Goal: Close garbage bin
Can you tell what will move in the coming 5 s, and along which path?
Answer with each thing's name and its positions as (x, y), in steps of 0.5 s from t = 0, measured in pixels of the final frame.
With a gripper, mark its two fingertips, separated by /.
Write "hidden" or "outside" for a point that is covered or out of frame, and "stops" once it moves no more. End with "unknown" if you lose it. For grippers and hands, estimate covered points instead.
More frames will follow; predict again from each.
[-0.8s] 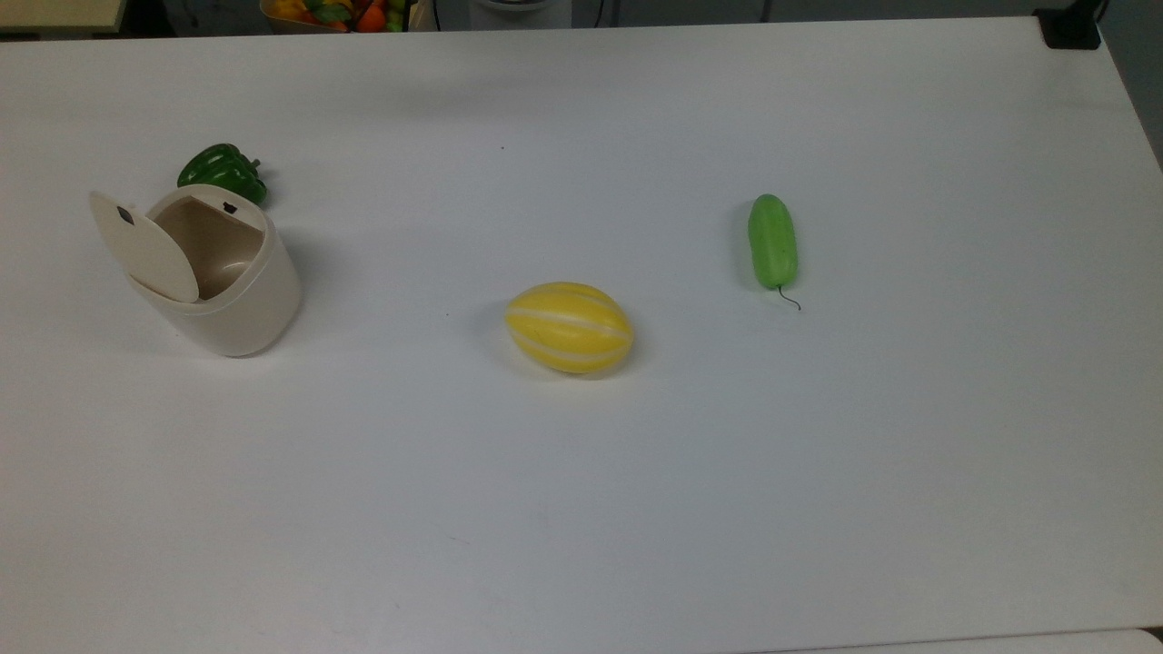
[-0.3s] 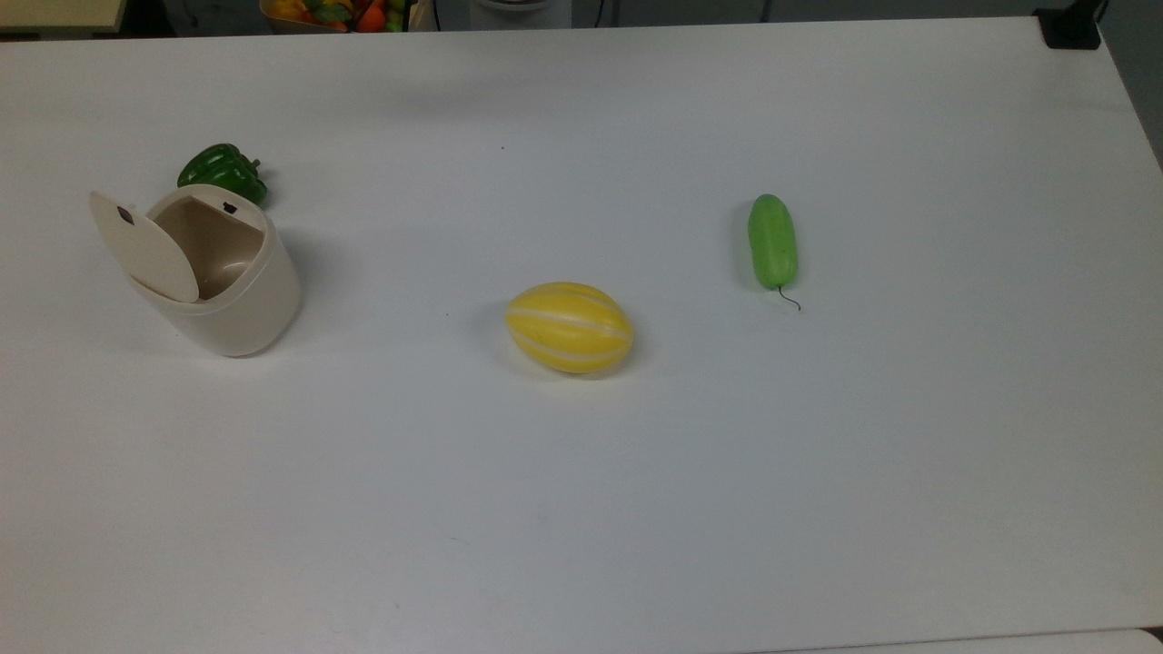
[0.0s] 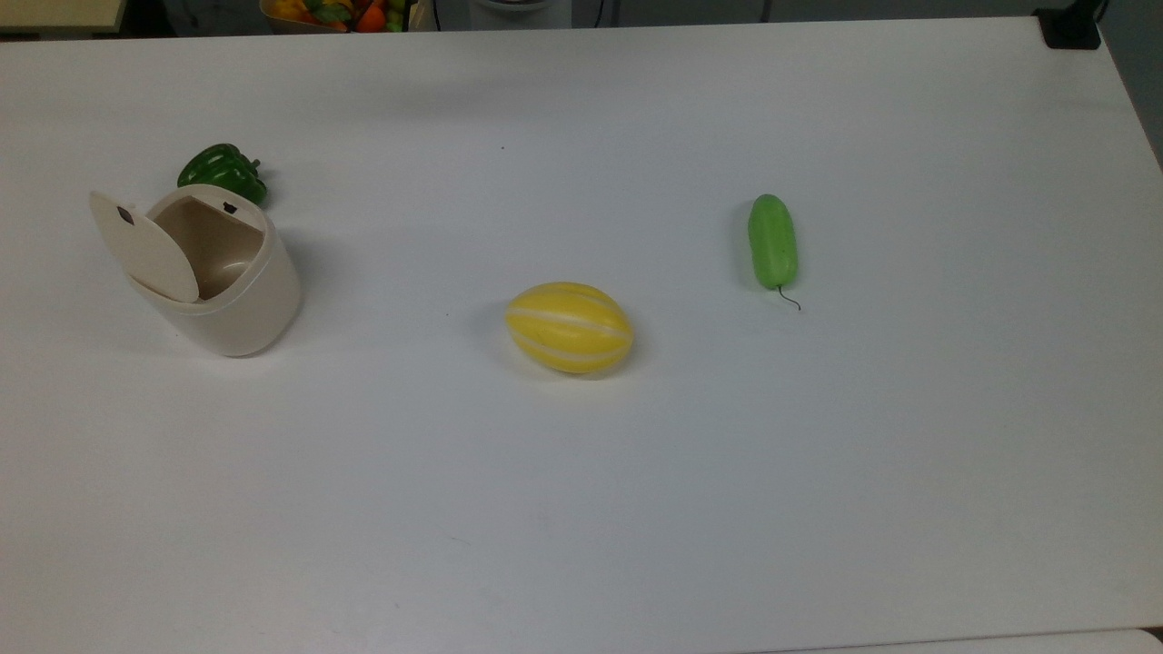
beige garbage bin lid: (144, 247) (144, 247) (144, 247) (144, 247) (144, 247) (144, 247) (144, 247) (144, 247) (147, 246) (167, 240) (181, 239)
black robot gripper: outside outside outside outside outside (130, 80)/(141, 76) (59, 132)/(73, 130) (16, 192)/(31, 190) (67, 202)/(80, 199) (135, 196)/(146, 191) (183, 201)/(194, 195)

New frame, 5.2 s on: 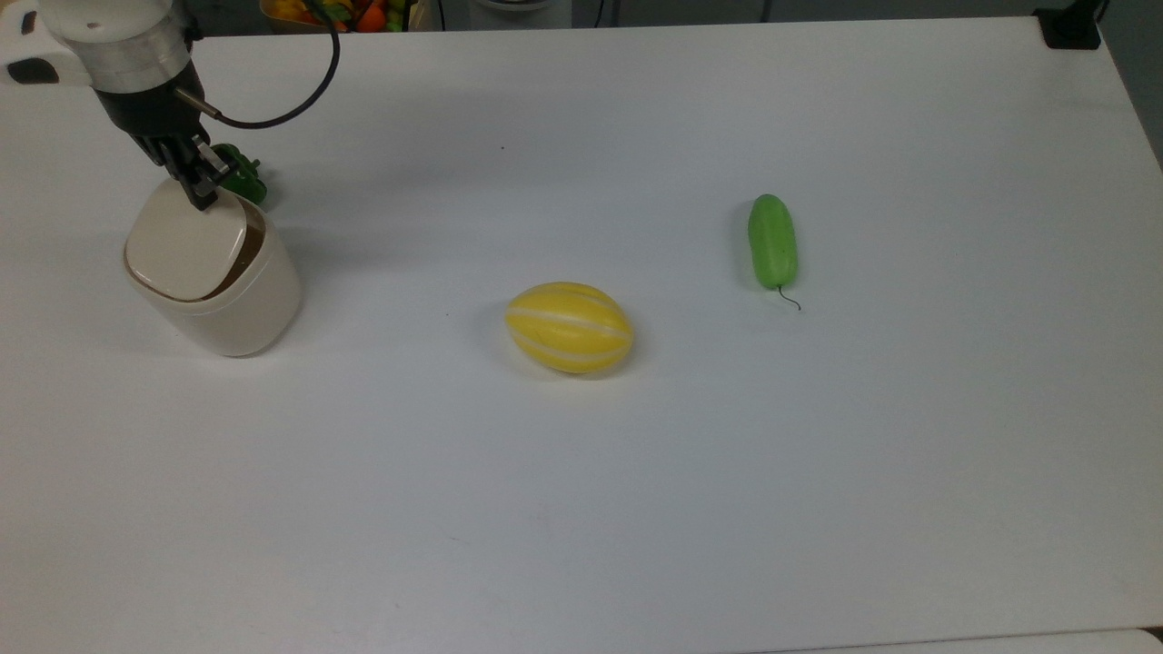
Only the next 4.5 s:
black robot gripper: (200, 207)/(211, 202) (209, 215)/(218, 209) (215, 221)/(224, 215) (216, 222)/(225, 217) (216, 223)/(225, 218) (201, 186)/(210, 180) (196, 115)/(207, 109) (249, 69)/(258, 64) (325, 36)/(333, 36) outside

